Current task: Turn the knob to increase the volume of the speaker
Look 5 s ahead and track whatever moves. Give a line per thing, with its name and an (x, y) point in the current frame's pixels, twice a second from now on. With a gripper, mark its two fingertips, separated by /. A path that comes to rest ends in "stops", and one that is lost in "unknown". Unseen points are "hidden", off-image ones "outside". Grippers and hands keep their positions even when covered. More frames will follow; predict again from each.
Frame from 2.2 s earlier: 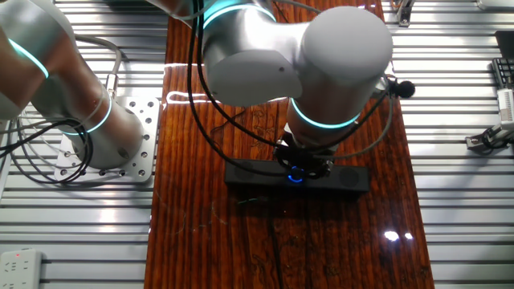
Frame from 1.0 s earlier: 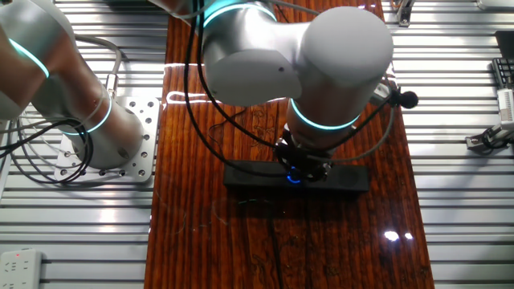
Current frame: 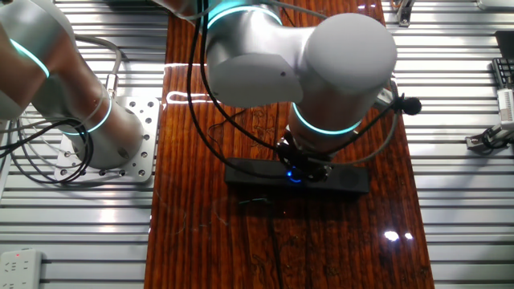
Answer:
black robot gripper: (289, 169)/(303, 176) (289, 169)/(302, 176) (288, 169)/(303, 176) (286, 167)/(306, 176) (284, 166)/(308, 177) (282, 165)/(311, 177) (281, 167)/(311, 174) (281, 170)/(312, 171) stops

